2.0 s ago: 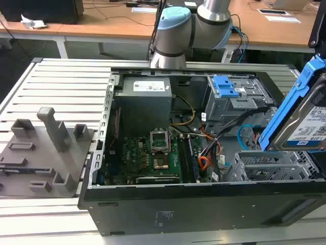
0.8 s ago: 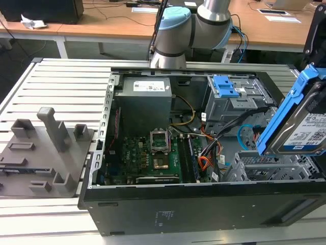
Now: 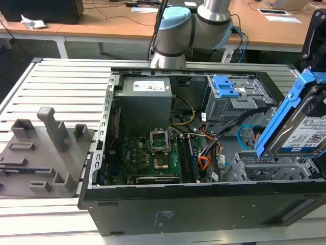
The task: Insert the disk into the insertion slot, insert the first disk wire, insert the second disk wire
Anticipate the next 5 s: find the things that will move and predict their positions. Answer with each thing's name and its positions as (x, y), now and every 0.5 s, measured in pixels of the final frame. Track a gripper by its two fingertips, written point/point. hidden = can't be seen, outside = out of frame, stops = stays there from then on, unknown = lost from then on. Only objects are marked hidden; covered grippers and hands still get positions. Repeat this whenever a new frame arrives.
hard disk in blue caddy: (308, 118) (307, 120) (306, 121) (305, 123) (304, 124) (303, 126) (302, 127) (301, 128) (300, 129) (299, 130) (296, 129)
gripper: (300, 99)/(311, 112) (298, 101)/(309, 114) (297, 102)/(308, 116) (296, 104)/(306, 118) (294, 106)/(304, 120) (293, 108)/(303, 121) (292, 109)/(302, 122) (292, 110)/(301, 124) (291, 112)/(300, 125) (290, 113)/(299, 126) (286, 113)/(295, 126)

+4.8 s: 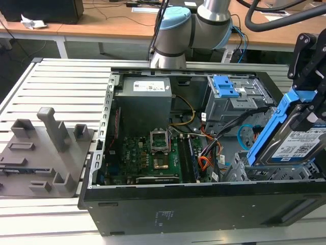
hard disk in blue caddy: (297, 130) (294, 128) (291, 127) (289, 127) (288, 128) (285, 132) (283, 135) (281, 137) (280, 139) (278, 141) (277, 143)
gripper: (287, 113)/(297, 127) (283, 110)/(292, 123) (280, 109)/(289, 122) (278, 111)/(286, 123) (276, 112)/(284, 125) (274, 116)/(282, 129) (271, 120)/(279, 133) (270, 123)/(277, 136) (268, 126)/(274, 139) (266, 129)/(273, 141) (265, 130)/(271, 143)

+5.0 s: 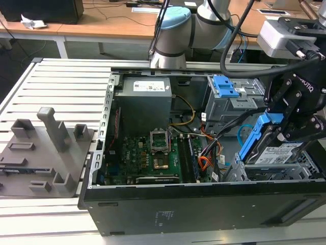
hard disk in blue caddy: (277, 143) (266, 163) (261, 171) stops
gripper: (265, 130)/(271, 143) (265, 130)/(271, 143) (264, 129)/(273, 144) (265, 130)/(272, 143) (267, 136)/(268, 138) (268, 137)/(268, 137) (276, 136)/(276, 136) (282, 135)/(282, 135) (281, 138)/(281, 138) (280, 140)/(280, 140) (279, 143)/(279, 143)

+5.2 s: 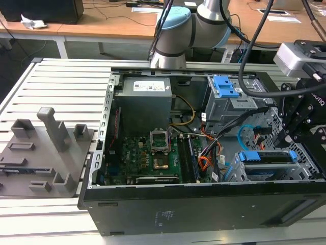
gripper: (279, 144)/(280, 144) (282, 144)/(282, 145) (282, 144)/(282, 145) (282, 145)/(282, 145) (280, 142)/(284, 148) (280, 140)/(285, 149) (286, 140)/(292, 149) (289, 140)/(294, 149) (289, 137)/(295, 146) (285, 130)/(290, 138) (281, 124)/(286, 132)

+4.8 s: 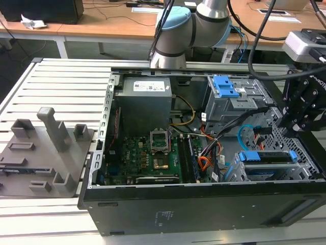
gripper: (282, 125)/(287, 133) (279, 121)/(284, 129) (275, 121)/(279, 129) (265, 124)/(269, 131) (263, 127)/(267, 134) (263, 128)/(266, 134) (264, 130)/(265, 132) (268, 130)/(269, 132) (269, 130)/(270, 132) (270, 132)/(272, 135) (272, 136)/(274, 138)

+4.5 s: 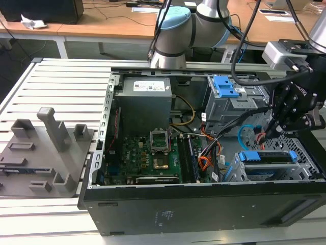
red-orange power wire with black connector: (264, 138) (265, 140) (266, 141) (267, 143) (268, 144) (269, 145) (269, 146) (270, 147) stops
gripper: (270, 132)/(272, 135) (272, 136)/(274, 138) (274, 138)/(275, 141) (275, 140)/(276, 143) (275, 142)/(277, 145) (276, 143)/(277, 146) (277, 144)/(278, 147) (278, 145)/(280, 148) (278, 146)/(280, 149) stops

